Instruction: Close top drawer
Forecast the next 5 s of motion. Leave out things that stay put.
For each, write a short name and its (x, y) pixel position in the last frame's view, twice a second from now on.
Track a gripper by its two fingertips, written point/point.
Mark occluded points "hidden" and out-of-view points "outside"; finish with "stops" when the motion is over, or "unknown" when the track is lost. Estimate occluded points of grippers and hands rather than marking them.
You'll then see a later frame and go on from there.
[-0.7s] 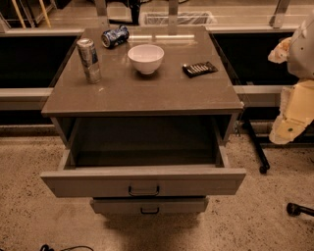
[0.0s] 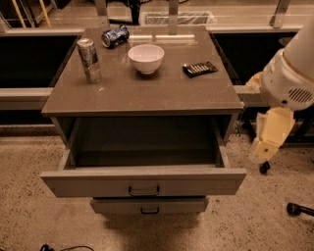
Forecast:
gray drawer with black handle: (144, 156) (144, 156) (144, 156) (144, 156) (144, 156) (144, 154) (144, 153) (144, 152) (144, 151) (144, 144) (144, 143)
robot gripper with tan fingers: (247, 86)/(256, 160) (222, 135)/(229, 174) (212, 158)/(217, 178) (209, 168)/(212, 177) (195, 181)/(198, 185) (189, 185)/(192, 189) (187, 186)/(190, 190) (188, 181)/(189, 195) (190, 166)/(189, 207) (191, 153)/(191, 215) (188, 153)/(188, 209)

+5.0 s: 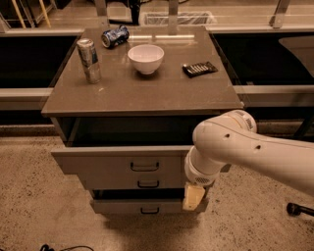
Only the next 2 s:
gray drawer with black handle: (144, 143) (144, 143) (144, 143) (144, 138) (145, 134)
robot gripper with tan fingers: (188, 153)/(188, 209) (186, 161)/(187, 191) (184, 168)/(186, 173) (186, 153)/(188, 183) (188, 139)/(189, 194)

